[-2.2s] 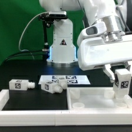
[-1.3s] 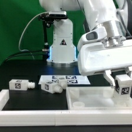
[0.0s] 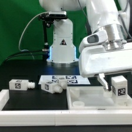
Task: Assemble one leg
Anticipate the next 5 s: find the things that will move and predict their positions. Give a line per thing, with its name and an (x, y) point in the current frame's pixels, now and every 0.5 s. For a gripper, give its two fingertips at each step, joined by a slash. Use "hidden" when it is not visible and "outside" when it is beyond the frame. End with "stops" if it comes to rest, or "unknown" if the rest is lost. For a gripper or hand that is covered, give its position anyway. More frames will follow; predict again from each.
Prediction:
white table leg with markers: (120, 91) (120, 91) (120, 91) (120, 91) (120, 91) (122, 91) (121, 91) (122, 91) stops
gripper: (111, 90)/outside (111, 86)/outside (109, 84)/outside (111, 84)/outside (110, 87)/outside (117, 86)/(129, 85) (116, 86)/(128, 87) (122, 85)/(129, 87) (126, 86)/(131, 88) (116, 86)/outside (113, 88)/outside

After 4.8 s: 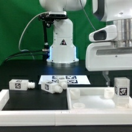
gripper: (114, 86)/outside (115, 88)/outside (119, 88)/(130, 89) (125, 88)/(131, 91) (116, 87)/outside (113, 89)/outside (114, 89)/outside (118, 89)/(128, 90) (118, 89)/(124, 91) (110, 88)/(131, 90) (108, 89)/outside

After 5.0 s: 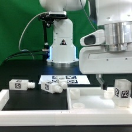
gripper: (108, 89)/outside (113, 90)/outside (119, 89)/(130, 89) (119, 89)/(130, 90) (121, 89)/(128, 91) (112, 87)/outside (109, 89)/outside (111, 89)/outside (117, 88)/(128, 88) (117, 88)/(127, 90) (120, 87)/(125, 90)

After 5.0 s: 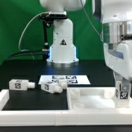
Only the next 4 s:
gripper: (120, 87)/(125, 90) (114, 89)/outside (111, 89)/outside (116, 89)/outside (117, 89)/(128, 90) (121, 88)/(125, 91) (122, 88)/(123, 91) (123, 88)/(123, 91) (126, 72)/(128, 76)

